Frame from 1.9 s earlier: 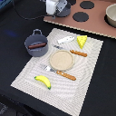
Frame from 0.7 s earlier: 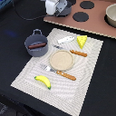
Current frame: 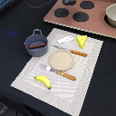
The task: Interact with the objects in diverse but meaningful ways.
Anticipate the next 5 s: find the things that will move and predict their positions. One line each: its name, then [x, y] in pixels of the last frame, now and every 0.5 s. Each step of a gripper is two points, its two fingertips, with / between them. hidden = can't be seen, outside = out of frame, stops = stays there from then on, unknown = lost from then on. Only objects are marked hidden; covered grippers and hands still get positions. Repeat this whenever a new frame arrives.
small gray saucepan: hidden [80, 0] [83, 2] [84, 5] [83, 8] [82, 11] [82, 13] [82, 13] [81, 12] stops
gripper: outside outside [77, 5]/[77, 5] [78, 11]/[78, 11] [77, 13]/[77, 13] [76, 17]/[76, 17] [76, 19]/[76, 19] [77, 17]/[77, 17] [80, 15]/[84, 10] [81, 7]/outside [79, 8]/[88, 1]

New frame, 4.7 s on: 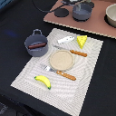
gripper: [80, 6]/outside [77, 12]/[87, 5] [68, 23]/[80, 17] [62, 27]/[75, 21] [54, 30]/[67, 25] [45, 35]/[59, 30] [44, 37]/[58, 33] [44, 40]/[58, 35] [44, 44]/[57, 39] [43, 45]/[56, 41] [43, 46]/[54, 42]

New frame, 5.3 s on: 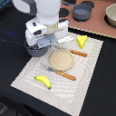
gray two-handled pot: [37, 45] [38, 45] [39, 45] [36, 38] [37, 26] [39, 15] [46, 6] [48, 3] [50, 2] [53, 2] [55, 2]
brown sausage: [38, 46] [40, 46] [41, 46] [39, 39] [40, 27] [41, 15] [47, 6] [48, 3] [49, 2] [51, 1] [53, 2]
gripper: [46, 46]/[50, 44] [48, 45]/[48, 45] [51, 43]/[51, 43] [48, 34]/[48, 34] [43, 23]/[43, 23] [49, 12]/[49, 12] [55, 1]/[55, 1] outside outside outside outside

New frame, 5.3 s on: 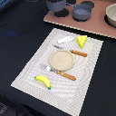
small gray saucepan: [82, 12] [82, 12] [82, 12] [82, 12] [82, 12] [81, 12] [80, 12] [79, 13] stops
gray two-handled pot: [56, 3] [56, 3] [56, 5] [55, 6] [56, 6] [57, 6] [59, 5] [63, 4] [67, 1] [67, 2] [64, 4]
brown sausage: [54, 2] [54, 3] [54, 4] [53, 5] [54, 5] [55, 5] [58, 5] [61, 4] hidden hidden [62, 3]

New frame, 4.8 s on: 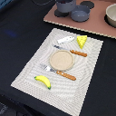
gray two-handled pot: [65, 4] [63, 4] [61, 5] [60, 6] [59, 7] [60, 7] [60, 7] [61, 8] stops
brown sausage: [63, 3] [61, 3] [59, 4] [57, 5] [56, 6] [57, 6] [58, 6] [59, 7] stops
gripper: outside outside outside [65, 0]/[65, 0] outside outside [66, 0]/[66, 0] [67, 2]/[67, 2] [66, 3]/outside [65, 4]/outside outside

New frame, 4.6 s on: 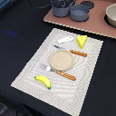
gripper: [65, 4]/outside outside outside outside [73, 5]/outside [76, 14]/[86, 7] [77, 24]/[90, 19] [78, 27]/[92, 25] [75, 31]/[90, 29] [75, 35]/[89, 34] [76, 38]/[91, 38]

